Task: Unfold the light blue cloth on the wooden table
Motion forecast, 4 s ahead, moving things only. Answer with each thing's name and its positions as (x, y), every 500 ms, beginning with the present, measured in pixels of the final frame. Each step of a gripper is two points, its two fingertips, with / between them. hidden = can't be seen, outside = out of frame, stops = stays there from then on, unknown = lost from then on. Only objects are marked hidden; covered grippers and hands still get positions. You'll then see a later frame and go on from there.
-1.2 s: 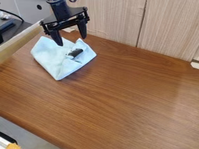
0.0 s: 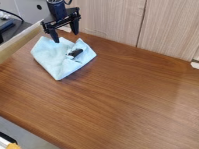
light blue cloth: (62, 57) (62, 57) (62, 57) (63, 58) (67, 61) (74, 66) (73, 69) (72, 72) (70, 74)
black robot gripper: (58, 43)/(76, 35) (58, 51)/(76, 43) (62, 53)/(73, 47) (66, 53)/(72, 49) (66, 51)/(71, 48) (59, 51)/(65, 48) (44, 61)/(53, 58) (32, 72)/(46, 66) (20, 83)/(40, 75)

